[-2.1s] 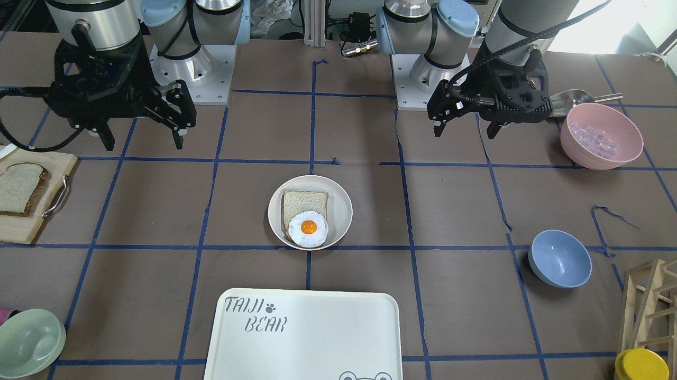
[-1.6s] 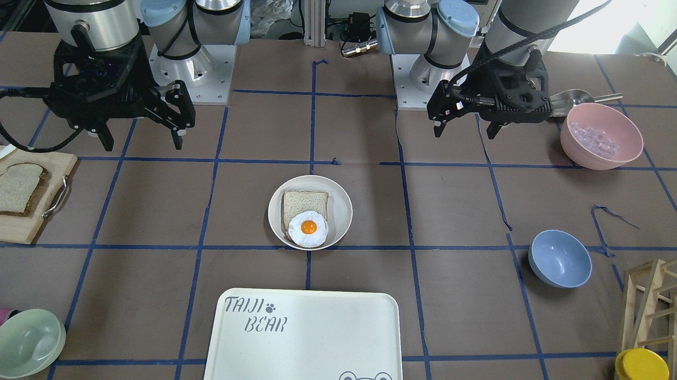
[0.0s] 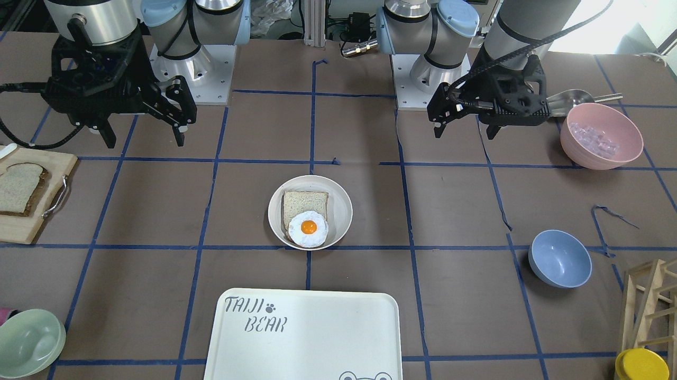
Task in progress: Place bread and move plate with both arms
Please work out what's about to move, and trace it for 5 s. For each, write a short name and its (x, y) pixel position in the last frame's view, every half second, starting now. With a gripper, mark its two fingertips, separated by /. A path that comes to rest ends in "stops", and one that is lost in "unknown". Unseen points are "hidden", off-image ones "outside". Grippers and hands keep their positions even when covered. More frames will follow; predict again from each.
robot's right gripper: (179, 143)/(117, 145) (184, 141)/(122, 144) (180, 138)/(119, 138) (134, 152)/(76, 145) (63, 184)/(15, 173) (45, 197)/(7, 188) (40, 193)/(20, 188) (45, 193)/(27, 188) (40, 190)/(30, 187) (33, 189)/(32, 188) (19, 176)/(18, 176)

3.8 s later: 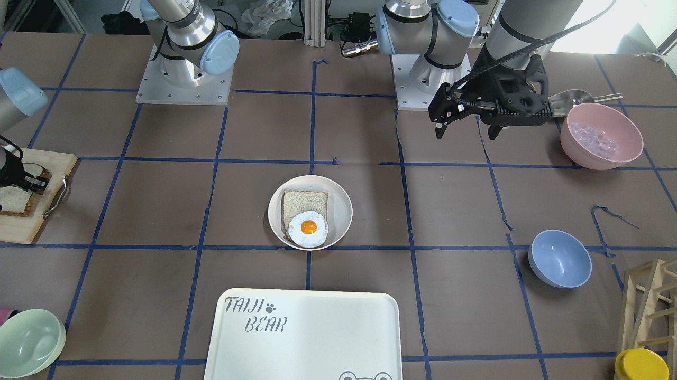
bread slice with brown crust: (18, 188) (10, 189) (3, 190) (66, 190) (129, 190) (204, 200) (281, 213) (292, 222) (296, 217) (304, 214) (309, 215)
robot's right gripper: (43, 191)/(27, 187) (35, 189)/(34, 189) (21, 182)/(20, 181) (38, 175)/(37, 174) (124, 169)/(123, 168) (253, 168)/(252, 167) (296, 189)/(295, 189) (307, 200)/(306, 199) (311, 196)/(310, 196) (321, 192)/(320, 192) (326, 196)/(325, 196)

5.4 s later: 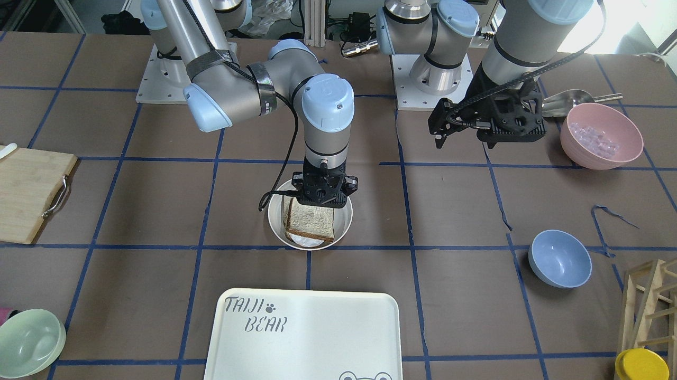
bread slice with brown crust: (312, 216) (313, 214) (313, 212) (313, 212) (313, 212) (313, 212) (313, 212) (313, 212) (309, 215) (303, 220) (307, 248)
round white plate: (310, 212) (310, 212) (310, 212) (310, 212) (310, 212) (310, 212) (310, 212) (310, 212) (307, 215) (301, 220) (304, 248)
pale square bread slice: (305, 211) (305, 211) (305, 211) (305, 211) (305, 211) (305, 211) (305, 211) (305, 211) (301, 214) (295, 219) (297, 247)
fried egg: (308, 229) (308, 229) (308, 229) (308, 229) (308, 229) (308, 229) (308, 229) (307, 229) (303, 233) (298, 239) (302, 272)
robot's left gripper: (486, 146)/(440, 146) (486, 147)/(439, 147) (475, 154)/(430, 154) (429, 176)/(389, 173) (390, 194)/(354, 191) (367, 207)/(350, 205) (358, 213)/(341, 210) (348, 214)/(346, 213) (347, 217)/(344, 217) (340, 217)/(339, 217) (349, 243)/(347, 242)
robot's right gripper: (326, 202)/(320, 201) (319, 204)/(291, 201) (263, 181)/(216, 180) (224, 148)/(173, 146) (214, 145)/(160, 145) (195, 146)/(140, 148) (190, 146)/(135, 147) (186, 146)/(130, 147) stops

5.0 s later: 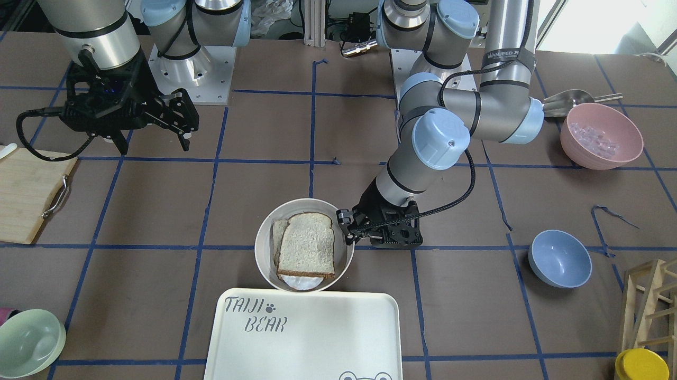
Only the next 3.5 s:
bread slice with brown crust: (307, 245) (304, 288) (302, 321) (301, 333) (300, 344) stops
round white plate: (305, 245) (301, 288) (298, 320) (296, 330) (294, 339) stops
pale square bread slice: (297, 244) (294, 286) (290, 319) (288, 330) (287, 341) stops
fried egg: (303, 269) (299, 314) (297, 349) (295, 357) (294, 365) stops
robot's left gripper: (349, 240)/(347, 240) (350, 283)/(348, 283) (346, 321)/(344, 321) (344, 338)/(341, 338) (369, 324)/(333, 327) (411, 272)/(366, 272) (446, 187)/(397, 185) (466, 140)/(419, 137)

